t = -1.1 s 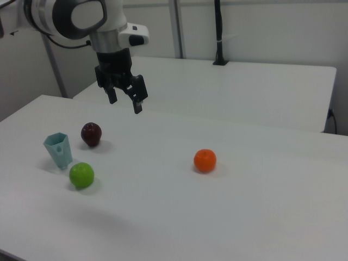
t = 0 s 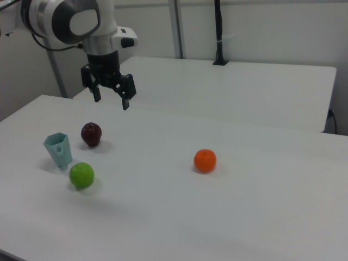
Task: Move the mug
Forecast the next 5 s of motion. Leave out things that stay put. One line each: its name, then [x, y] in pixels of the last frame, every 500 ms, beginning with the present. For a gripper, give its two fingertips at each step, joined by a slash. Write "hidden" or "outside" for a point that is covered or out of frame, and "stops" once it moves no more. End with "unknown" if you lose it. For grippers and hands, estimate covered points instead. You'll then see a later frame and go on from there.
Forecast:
light teal mug: [59, 151] [59, 151] [59, 151] [59, 151] [59, 151] [59, 151] [60, 150] [60, 150] [61, 148] [63, 145] [78, 124]
gripper: [126, 108]/[100, 101] [98, 111]/[69, 110] [80, 136]/[53, 139] [68, 149]/[44, 155] [65, 154]/[49, 159] [71, 154]/[56, 159] [72, 159]/[63, 163] [68, 160]/[62, 162] [68, 159]/[62, 161] [69, 154]/[63, 156] [76, 134]/[70, 136]

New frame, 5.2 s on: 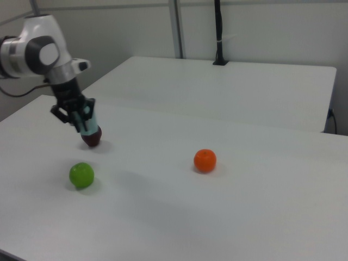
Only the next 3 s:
light teal mug: [83, 118] [115, 131] [140, 144] [144, 156] stops
gripper: [86, 130]/[79, 132] [129, 142]/[122, 143] [139, 158]/[133, 157] [141, 170]/[135, 170] [143, 171]/[134, 171] [148, 169]/[129, 167] [151, 141]/[129, 136]

